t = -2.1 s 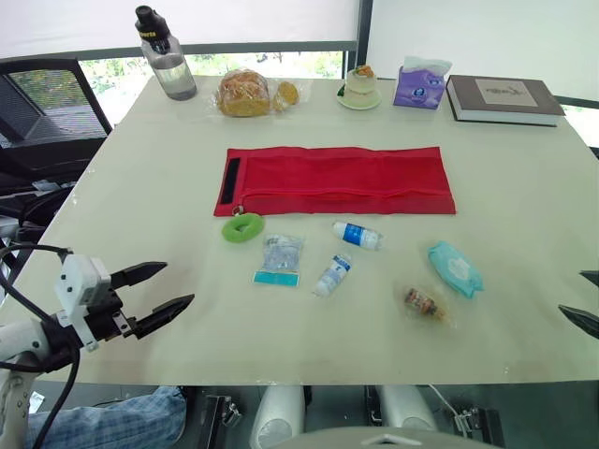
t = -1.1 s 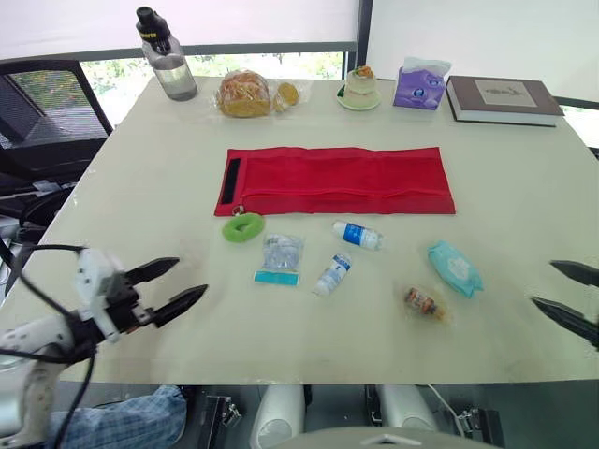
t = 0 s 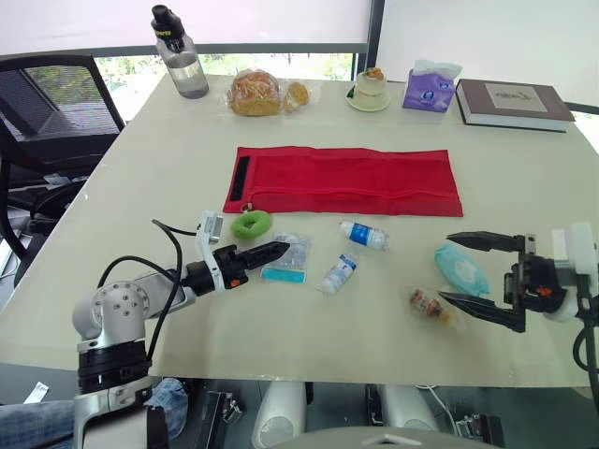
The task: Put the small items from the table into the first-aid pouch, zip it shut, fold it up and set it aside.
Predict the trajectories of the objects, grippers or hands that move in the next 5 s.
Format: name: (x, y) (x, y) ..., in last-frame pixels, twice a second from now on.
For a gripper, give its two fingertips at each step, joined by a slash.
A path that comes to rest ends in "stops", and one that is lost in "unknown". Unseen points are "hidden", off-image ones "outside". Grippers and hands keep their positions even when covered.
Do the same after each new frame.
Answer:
clear packet with teal strip: (287, 258) (307, 257) (307, 257) (308, 257) (311, 256) (311, 243) (311, 220) (327, 199) (345, 188) (363, 180) (364, 175)
white wrapped gauze roll: (338, 274) (338, 274) (338, 274) (339, 274) (341, 273) (347, 279) (356, 289) stops
left gripper: (285, 245)/(290, 245) (285, 252)/(291, 250) (285, 248)/(291, 247) (299, 249)/(305, 248) (303, 246)/(308, 243) (300, 229)/(304, 227) (297, 204)/(299, 202) (312, 181)/(314, 181) (328, 169)/(331, 169) (344, 159)/(346, 160) (343, 158)/(345, 159)
right gripper: (446, 237)/(437, 292) (441, 230)/(432, 285) (434, 226)/(425, 281) (431, 226)/(422, 280) (431, 229)/(421, 282) (432, 225)/(420, 278) (433, 218)/(418, 269) (424, 191)/(402, 233) (406, 185)/(379, 212) (386, 184)/(355, 196) (377, 187)/(357, 194)

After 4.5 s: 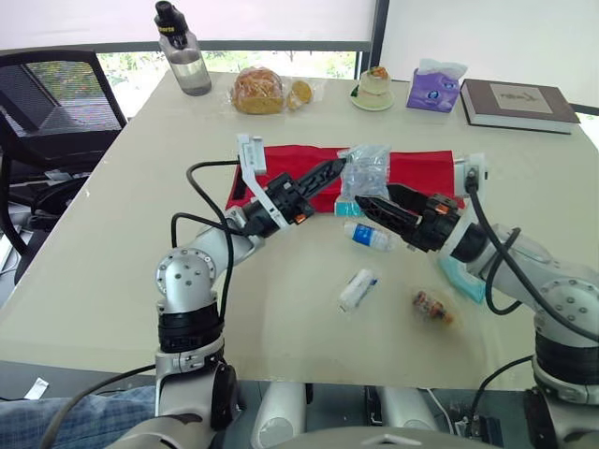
clear packet with teal strip: (363, 180) (364, 175) (365, 171) (364, 174) (362, 179) (362, 181) (364, 182) (371, 196) (382, 214) (387, 216) (387, 217)
left gripper: (344, 159)/(346, 160) (343, 158)/(345, 159) (342, 156)/(344, 157) (342, 158)/(344, 159) (342, 160)/(345, 161) (337, 161)/(340, 161) (327, 160)/(330, 160) (293, 181)/(303, 180) (259, 201)/(277, 200) (268, 199)/(283, 198) (295, 195)/(302, 196)
right gripper: (386, 184)/(355, 196) (377, 187)/(357, 194) (368, 189)/(359, 192) (361, 187)/(356, 189) (355, 184)/(352, 185) (354, 183)/(351, 184) (356, 183)/(353, 184) (363, 197)/(360, 198) (373, 215)/(371, 216) (379, 216)/(376, 218) (378, 217)/(376, 218)

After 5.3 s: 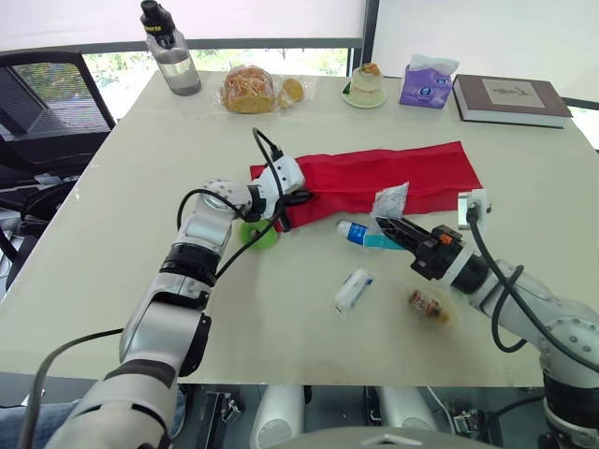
red first-aid pouch: (363, 184) (398, 186) (376, 188) (375, 188) (373, 188) (373, 188) (372, 187) (371, 187) (383, 185) (398, 182) (396, 185)
clear packet with teal strip: (387, 217) (373, 218) (343, 203) (347, 198) (350, 194) (350, 193) (349, 192) (348, 191) (342, 196) (333, 203) (330, 210)
left gripper: (311, 193)/(314, 195) (347, 199)/(350, 201) (317, 192)/(320, 194) (293, 188)/(305, 199) (274, 184)/(294, 203) (272, 182)/(293, 202) (269, 181)/(291, 201) (267, 180)/(290, 199) (289, 183)/(303, 195) (316, 187)/(320, 190) (314, 189)/(317, 192)
right gripper: (378, 217)/(375, 218) (365, 217)/(362, 219) (335, 201)/(332, 203) (339, 196)/(336, 198) (342, 192)/(339, 193) (342, 191)/(339, 192) (341, 190)/(339, 191) (341, 189)/(338, 190) (334, 194)/(332, 194) (327, 199)/(324, 200) (328, 204)/(325, 206)

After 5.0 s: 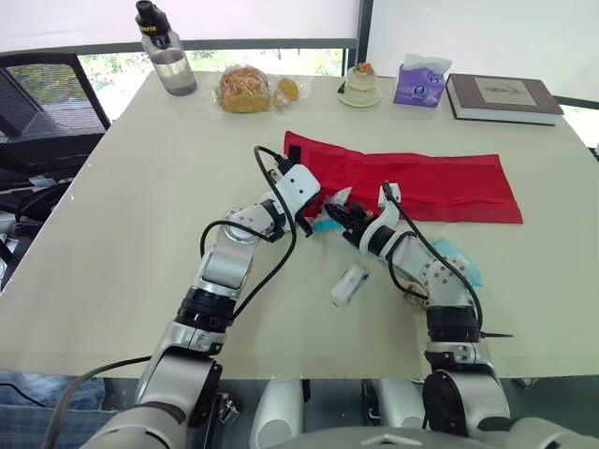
red first-aid pouch: (396, 185) (390, 186) (390, 187) (392, 186) (392, 186) (391, 185) (390, 185) (389, 181) (388, 180) (382, 182) (380, 182)
clear packet with teal strip: (330, 210) (328, 212) (332, 212) (335, 214) (337, 214) (339, 214) (335, 213) (327, 210) (331, 208) (320, 206) (318, 207)
left gripper: (314, 189)/(317, 192) (310, 191)/(313, 193) (310, 194)/(314, 195) (312, 194)/(316, 195) (313, 194)/(316, 196) (314, 195)/(316, 196) (314, 195)/(317, 196) (317, 199)/(321, 201) (320, 201)/(323, 203) (310, 202)/(313, 205) (310, 204)/(313, 206)
right gripper: (328, 204)/(325, 206) (325, 208)/(322, 210) (328, 206)/(325, 208) (327, 201)/(323, 204) (334, 203)/(331, 206) (347, 210)/(344, 212) (343, 209)/(341, 210) (335, 202)/(332, 205) (340, 196)/(336, 198) (332, 200)/(329, 204) (328, 201)/(324, 206)

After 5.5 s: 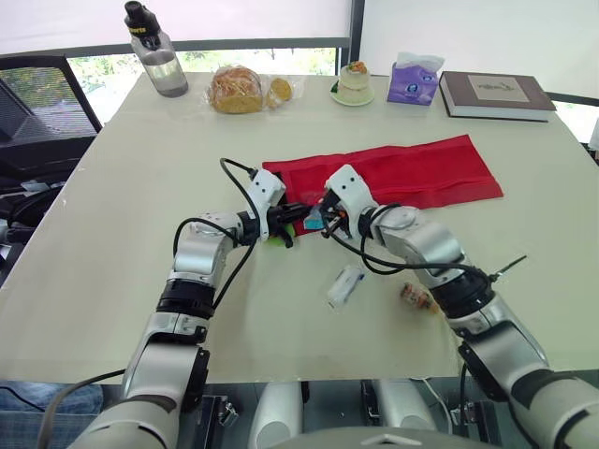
red first-aid pouch: (379, 182) (379, 182) (377, 182) (377, 182) (366, 184) (353, 186) (339, 188) (341, 188) (340, 182) (338, 179) (336, 178)
clear packet with teal strip: (315, 208) (316, 207) (304, 193) (303, 192) (291, 191) (276, 190) (261, 190) (263, 189) hidden hidden hidden
left gripper: (310, 205)/(313, 208) (310, 205)/(313, 208) (309, 206)/(312, 209) (308, 205)/(311, 208) (292, 203)/(295, 206) (270, 197)/(276, 206) (242, 176)/(259, 216) (264, 169)/(278, 204) (300, 175)/(309, 196) (321, 180)/(327, 190) (326, 178)/(329, 181)
right gripper: (323, 202)/(319, 209) (314, 211)/(311, 217) (310, 191)/(307, 195) (318, 190)/(314, 195) (344, 195)/(341, 199) (378, 202)/(371, 209) (422, 205)/(395, 232) (438, 197)/(402, 231) (436, 203)/(398, 234) (441, 205)/(402, 236) (460, 201)/(421, 234)

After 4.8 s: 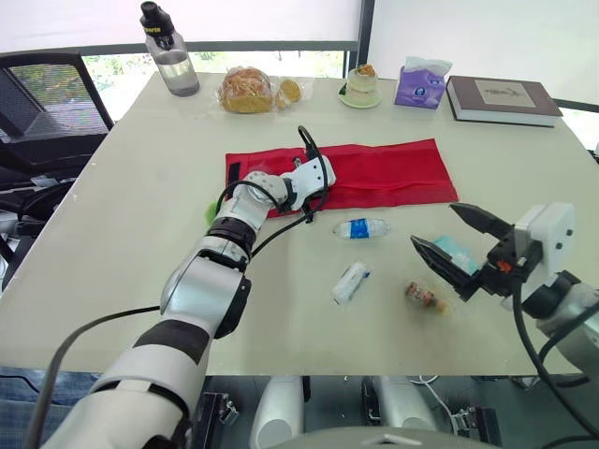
red first-aid pouch: (338, 179) (335, 178) (336, 178) (337, 179) (340, 179) (347, 181) (360, 187) (371, 193) (375, 195) stops
bandage roll with blue label: (361, 228) (361, 228) (361, 228) (361, 229) (361, 230) (374, 215) (390, 207) (387, 204) (381, 201) stops
left gripper: (322, 184)/(326, 188) (326, 174)/(329, 177) (327, 175)/(330, 177) (330, 177)/(332, 179) (333, 178)/(336, 180) (341, 180)/(344, 182) (356, 187)/(359, 189) (368, 193)/(371, 196) (372, 196)/(375, 199) stops
right gripper: (449, 205)/(411, 236) (459, 203)/(422, 239) (434, 206)/(410, 245) (406, 211)/(394, 242) (386, 217)/(381, 234) (394, 211)/(389, 221) (405, 204)/(401, 215) (391, 198)/(388, 211) (388, 200)/(384, 210) (399, 208)/(394, 214) (405, 213)/(401, 217)

